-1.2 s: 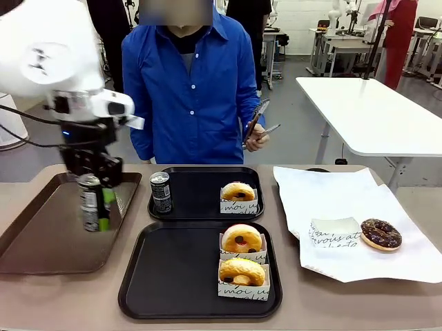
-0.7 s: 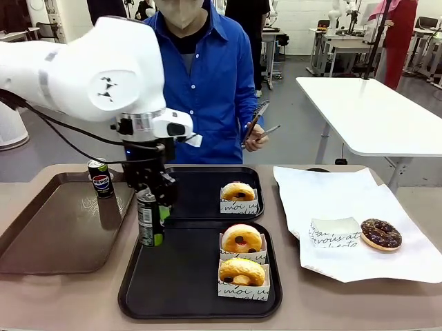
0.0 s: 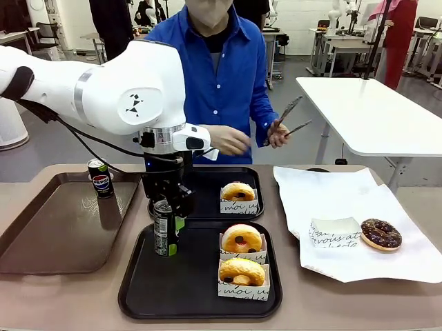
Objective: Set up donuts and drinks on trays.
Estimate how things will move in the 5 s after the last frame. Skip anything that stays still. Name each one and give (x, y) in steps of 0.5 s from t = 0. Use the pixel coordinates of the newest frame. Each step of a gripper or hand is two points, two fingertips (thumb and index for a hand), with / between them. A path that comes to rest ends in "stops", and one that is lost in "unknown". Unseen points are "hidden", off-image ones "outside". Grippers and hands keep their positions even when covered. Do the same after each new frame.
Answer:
black soda can: (166, 228) (162, 227) (157, 231) (155, 238) (155, 242) stops
white paper box with lettering: (335, 233) (335, 233) (294, 205) (217, 155) (190, 142) (188, 142) (191, 144) (198, 148) (205, 147) (208, 144) (209, 146)
chocolate glazed donut: (381, 234) (381, 234) (381, 234) (381, 234) (381, 235) (383, 240) (377, 235) (350, 205) (282, 148) (223, 122) (211, 135)
metal tongs: (285, 125) (297, 125) (312, 134) (336, 160) (357, 189) (362, 201) (358, 200) (338, 180) (291, 140) (250, 116) (246, 116)
hand on the left: (247, 139)/(250, 146) (310, 197)/(317, 210) (281, 193)/(286, 205) (207, 144)/(207, 155) (185, 132)/(180, 143) (183, 131)/(177, 144) (186, 133)/(182, 145) (191, 137)/(190, 149) (194, 135)/(196, 148) (195, 133)/(199, 145) (195, 137)/(199, 147)
hand on the right: (276, 121)/(280, 138) (287, 121)/(291, 137) (304, 128)/(306, 142) (331, 148)/(327, 161) (352, 176)/(345, 185) (358, 194)/(347, 198) (352, 194)/(341, 196) (334, 174)/(324, 177) (294, 139)/(289, 145) (259, 116)/(262, 128) (254, 115)/(256, 128)
robot's left gripper: (180, 228)/(164, 218) (174, 222)/(158, 213) (170, 230)/(154, 220) (167, 237)/(152, 226) (167, 242)/(152, 230) (169, 244)/(151, 228) (167, 237)/(144, 217) (156, 209)/(128, 193) (119, 197)/(86, 185) (103, 197)/(68, 188) (107, 197)/(72, 187)

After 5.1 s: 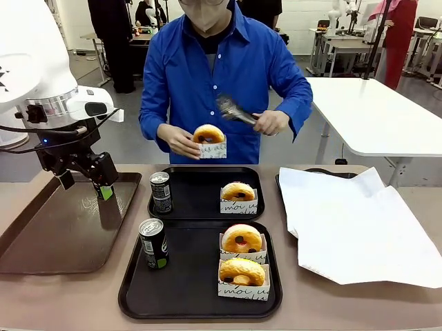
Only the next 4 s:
white paper box with lettering: (209, 147) (235, 172) (240, 179) stops
chocolate glazed donut: (209, 138) (234, 165) (241, 174) stops
metal tongs: (245, 116) (282, 102) (279, 104) (268, 107) (263, 107) (263, 107) (267, 109) (274, 110) (280, 112)
hand on the left: (195, 137)/(199, 147) (221, 163)/(226, 173) (205, 161)/(206, 170) (153, 164)/(150, 172) outside outside outside outside outside
hand on the right: (253, 114)/(255, 128) (276, 104)/(273, 120) (272, 104)/(269, 119) (261, 104)/(258, 121) (255, 105)/(252, 120) (256, 106)/(253, 121) (260, 107)/(256, 123) (268, 108)/(264, 125) (272, 112)/(270, 128)
robot's left gripper: (107, 197)/(72, 187) (92, 186)/(56, 179) (56, 127)/(28, 149) (9, 130)/outside outside outside outside outside outside

